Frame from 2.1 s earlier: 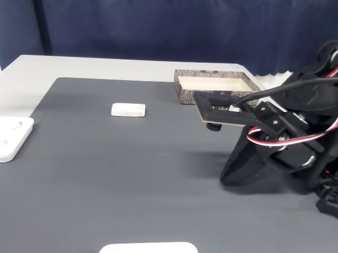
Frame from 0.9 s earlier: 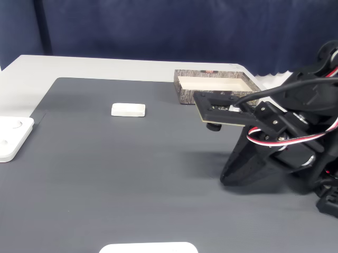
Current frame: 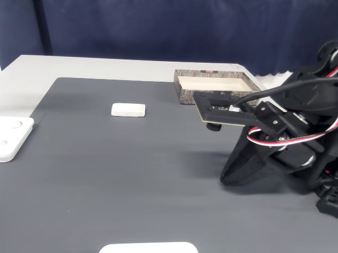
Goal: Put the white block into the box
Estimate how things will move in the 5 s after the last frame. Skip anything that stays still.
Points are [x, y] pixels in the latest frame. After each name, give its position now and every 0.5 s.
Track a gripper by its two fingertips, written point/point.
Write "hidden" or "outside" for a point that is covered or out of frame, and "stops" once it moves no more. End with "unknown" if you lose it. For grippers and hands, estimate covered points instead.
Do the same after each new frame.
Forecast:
gripper: [228, 182]/[228, 182] [230, 166]/[230, 166] [199, 114]/[199, 114] [154, 98]/[154, 98] [133, 101]/[133, 101] [130, 101]/[130, 101] [127, 91]/[127, 91] [128, 95]/[128, 95] [128, 91]/[127, 80] [125, 96]/[125, 83] [123, 99]/[123, 86]

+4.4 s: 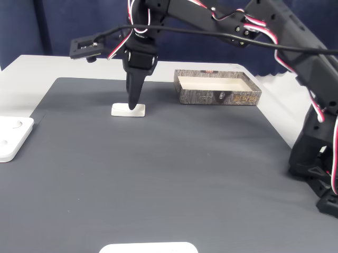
white block: [128, 110] [128, 110] [128, 110] [128, 110] [128, 110] [128, 110] [133, 107] [158, 94] [183, 81] [204, 70] [209, 71]
gripper: [126, 94]/[126, 82] [123, 98]/[123, 85] [123, 102]/[123, 89] [122, 103]/[122, 90] [121, 104]/[119, 92] [123, 107]/[121, 99] [124, 108]/[121, 102] [130, 84]/[127, 78] [161, 69]/[160, 63] [201, 66]/[206, 63] [207, 69]/[213, 67]

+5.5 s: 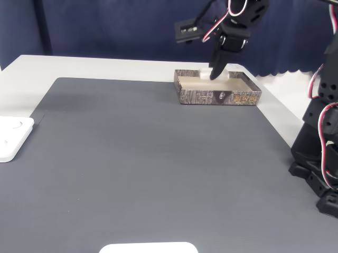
white block: [214, 74] [210, 86] [212, 91] [211, 90] [211, 90] [211, 90] [211, 90] hidden hidden hidden [211, 90]
gripper: [205, 70]/[211, 68] [202, 80]/[207, 78] [204, 83]/[210, 81] [203, 79]/[217, 74] [198, 49]/[214, 43] [192, 40]/[193, 37] [155, 35]/[155, 34] [156, 121]/[156, 120] [198, 144]/[197, 144] [219, 155]/[219, 155] [222, 176]/[222, 175]

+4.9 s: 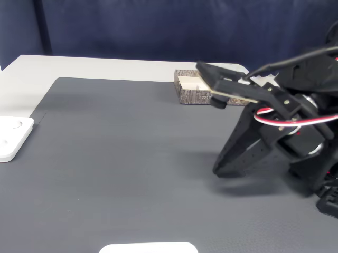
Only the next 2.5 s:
gripper: [222, 173]/[222, 173] [220, 180]/[220, 179] [225, 188]/[225, 188] [232, 190]/[231, 190] stops

